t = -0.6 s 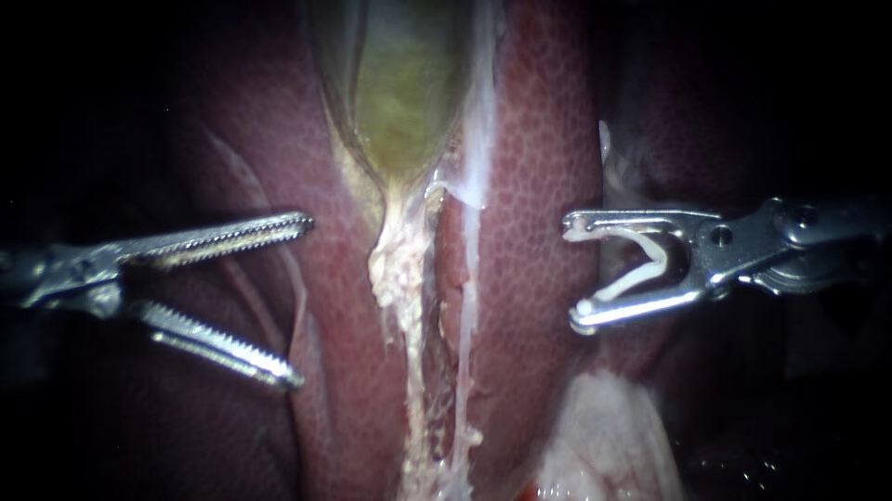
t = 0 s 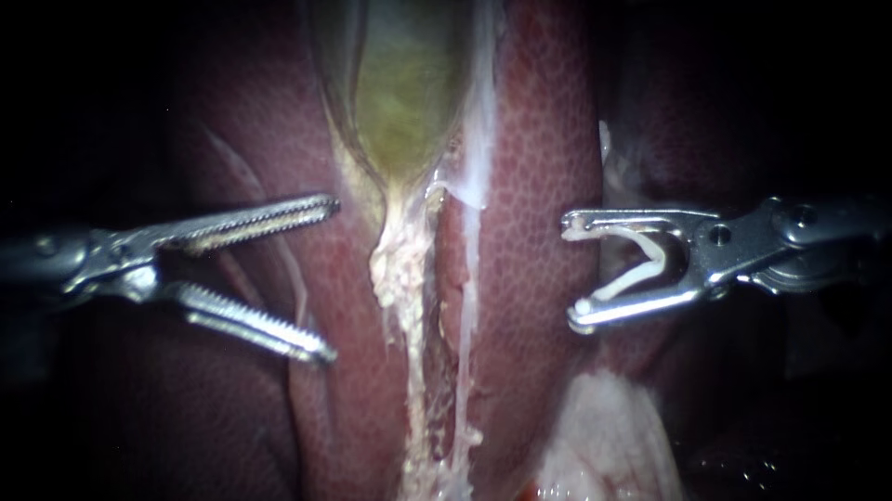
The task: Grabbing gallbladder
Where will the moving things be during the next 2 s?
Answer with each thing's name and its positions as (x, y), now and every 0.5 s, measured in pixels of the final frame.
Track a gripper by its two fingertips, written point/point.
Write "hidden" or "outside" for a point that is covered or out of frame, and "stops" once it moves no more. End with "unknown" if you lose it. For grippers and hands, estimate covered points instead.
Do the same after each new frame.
left gripper: (336, 205)/(333, 356) (394, 228)/(399, 348) (400, 234)/(411, 266) (382, 244)/(387, 257) (326, 224)/(333, 238)

